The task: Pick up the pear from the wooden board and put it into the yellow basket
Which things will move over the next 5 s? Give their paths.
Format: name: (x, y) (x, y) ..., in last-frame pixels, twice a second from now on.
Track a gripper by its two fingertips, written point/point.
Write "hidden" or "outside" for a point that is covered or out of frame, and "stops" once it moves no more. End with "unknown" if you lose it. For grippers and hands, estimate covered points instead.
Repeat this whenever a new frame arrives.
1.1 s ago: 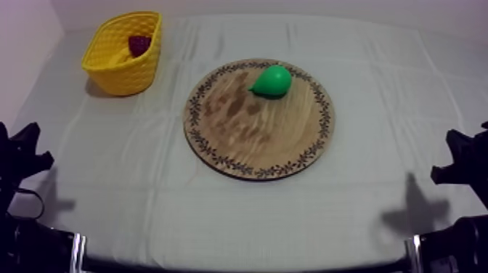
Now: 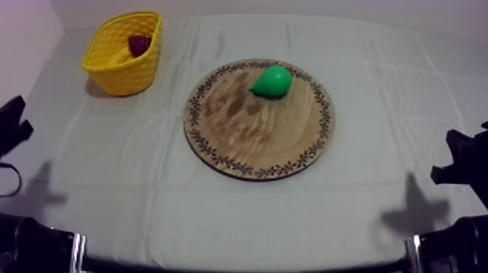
green pear: (272, 82) (272, 82) (272, 82) (272, 82) (272, 82) (272, 82) (272, 82) (272, 82) (272, 82) (271, 81) (260, 69)
robot's left gripper: (23, 103)/(23, 103) (14, 37)/(14, 37) outside outside (240, 39)/(240, 39) (265, 70)/(266, 70) (247, 58)/(281, 85) (252, 64)/(286, 93) (263, 72)/(291, 99) (265, 77)/(287, 97) (258, 62)/(281, 79)

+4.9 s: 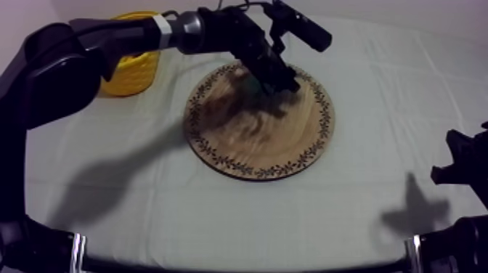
green pear: (266, 76) (237, 41) (188, 33) (139, 25) (112, 26) (119, 40) (125, 54) (127, 59) stops
robot's left gripper: (260, 68)/(283, 86) (228, 34)/(253, 49) outside (101, 11)/(125, 10) (104, 21)/(128, 21) (91, 14)/(129, 11) (64, 1)/outside (29, 9)/(32, 8) (23, 91)/(23, 91) (40, 128)/(40, 128) (46, 132)/(46, 132)

